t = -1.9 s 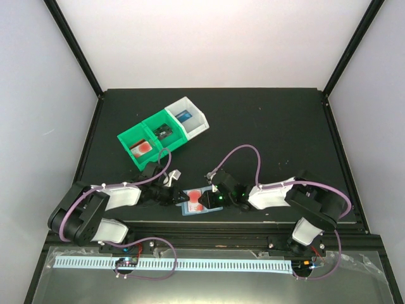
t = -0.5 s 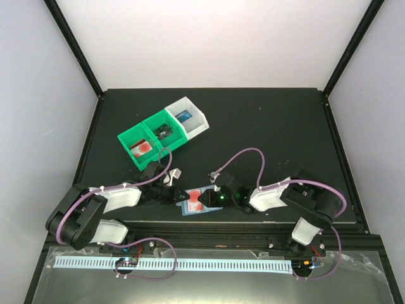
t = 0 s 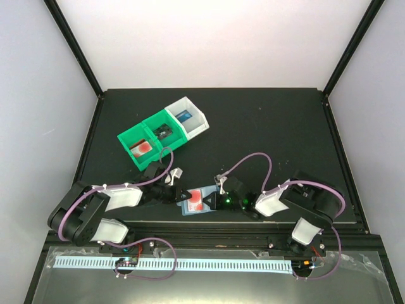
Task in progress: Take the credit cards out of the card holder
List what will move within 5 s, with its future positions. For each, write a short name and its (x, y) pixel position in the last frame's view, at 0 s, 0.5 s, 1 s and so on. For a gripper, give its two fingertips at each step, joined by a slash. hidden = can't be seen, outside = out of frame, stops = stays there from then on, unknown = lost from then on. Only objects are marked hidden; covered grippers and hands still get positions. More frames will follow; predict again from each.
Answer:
red and white card: (195, 200) (195, 200) (196, 200) (197, 200) (198, 199) (199, 199) (200, 199) (203, 198) (209, 196) (211, 191) (206, 180)
left gripper: (192, 196)/(190, 198) (192, 194)/(190, 196) (190, 194)/(189, 196) (189, 194)/(188, 196) (190, 194)/(188, 196) (190, 194)/(189, 196) (191, 194)/(189, 196) (191, 193)/(190, 195) (192, 191)/(191, 194) (193, 182)/(192, 186) (193, 177)/(192, 180)
right gripper: (202, 199)/(205, 202) (201, 198)/(204, 201) (201, 198)/(204, 200) (201, 197)/(204, 199) (203, 196)/(205, 199) (203, 195)/(205, 198) (203, 194)/(205, 197) (206, 193)/(208, 195) (212, 192)/(213, 194) (215, 187)/(216, 189) (211, 176)/(212, 178)

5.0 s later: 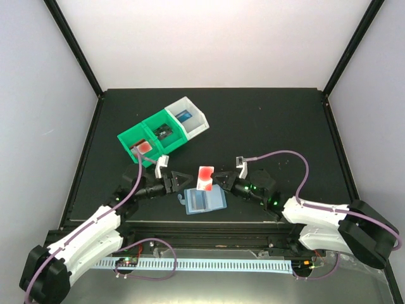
red and white card: (205, 179) (201, 173) (199, 175) (201, 184) (201, 194) (201, 199) (201, 200) (197, 192) (190, 178) (187, 169) (189, 169)
left gripper: (193, 177)/(192, 179) (193, 176)/(192, 179) (195, 179)/(193, 181) (195, 187)/(195, 189) (195, 197)/(194, 198) (195, 201)/(194, 202) (195, 201)/(194, 203) (193, 196)/(192, 197) (189, 186)/(188, 188) (185, 179)/(184, 180) (184, 177)/(184, 179)
right gripper: (211, 175)/(212, 177) (208, 170)/(209, 172) (205, 172)/(206, 174) (208, 183)/(208, 184) (209, 190)/(210, 192) (207, 194)/(208, 195) (204, 194)/(205, 195) (201, 186)/(202, 187) (197, 172)/(197, 174) (196, 164)/(196, 166) (197, 165)/(198, 167)

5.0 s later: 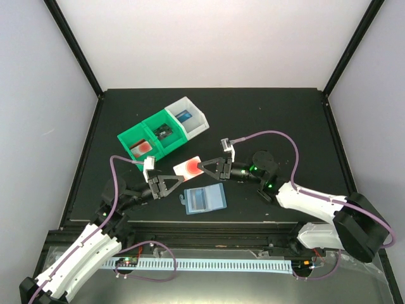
red and white card: (189, 169) (189, 167) (175, 150) (155, 144) (141, 143) (140, 146) (142, 149) stops
left gripper: (184, 177)/(184, 179) (184, 175)/(184, 177) (172, 159)/(172, 160) (155, 151)/(154, 152) (143, 146)/(142, 147) (141, 145)/(140, 146) (140, 143)/(138, 146) (140, 140)/(138, 144) (145, 133)/(142, 139) (158, 144)/(154, 149) (169, 162)/(164, 166)
right gripper: (197, 165)/(198, 167) (202, 166)/(203, 168) (210, 173)/(212, 176) (212, 177)/(214, 179) (214, 179)/(216, 181) (214, 179)/(216, 181) (214, 178)/(216, 181) (215, 178)/(217, 180) (216, 177)/(219, 180) (216, 180)/(218, 183) (207, 191)/(210, 194)

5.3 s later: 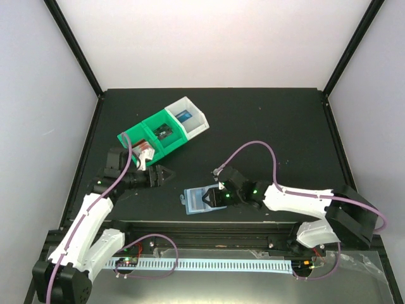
left gripper: (176, 174)/(171, 178) (177, 180)/(173, 186) (182, 181)/(177, 188) (188, 183)/(183, 190) (194, 185)/(188, 192) (197, 188)/(190, 194) (196, 190)/(191, 195) (197, 192)/(193, 196) (201, 194)/(198, 196) (207, 193)/(203, 196) (209, 192)/(206, 195)
right gripper: (202, 198)/(205, 201) (200, 201)/(203, 203) (201, 201)/(204, 203) (201, 200)/(203, 203) (200, 201)/(202, 203) (201, 202)/(202, 203) (201, 202)/(202, 204) (200, 202)/(201, 204) (204, 199)/(205, 201) (212, 194)/(214, 197) (215, 193)/(217, 195)

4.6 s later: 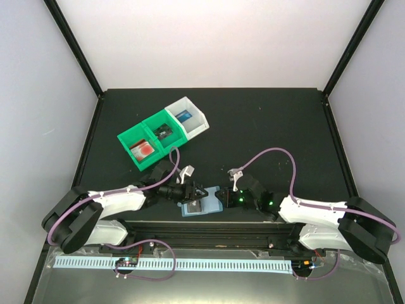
left gripper: (208, 193)/(205, 196) (210, 192)/(207, 194) (209, 191)/(207, 193) (207, 192)/(205, 194) (206, 194)/(205, 196) (205, 195)/(204, 197) (204, 195)/(203, 197) (202, 196)/(201, 198) (198, 195)/(197, 197) (200, 199)/(199, 200) (206, 193)/(205, 195)

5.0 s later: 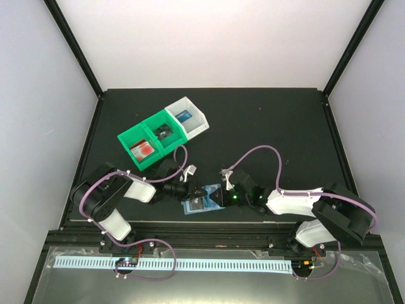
blue card: (210, 197) (211, 193) (204, 191) (199, 185) (198, 181) (198, 180) (204, 198) (206, 211) (204, 214) (203, 211) (202, 209)
left gripper: (207, 193)/(206, 194) (207, 189)/(206, 191) (203, 187)/(201, 189) (195, 181)/(195, 183) (194, 177)/(193, 179) (194, 177)/(193, 180) (190, 190)/(188, 192) (189, 204)/(187, 204) (190, 209)/(188, 209) stops
right gripper: (209, 195)/(211, 198) (214, 189)/(216, 191) (214, 188)/(216, 190) (211, 187)/(214, 190) (203, 184)/(207, 188) (203, 185)/(205, 186) (211, 202)/(212, 203) (214, 213)/(215, 215) (211, 215)/(212, 216) (209, 213)/(210, 214) (208, 210)/(209, 211)

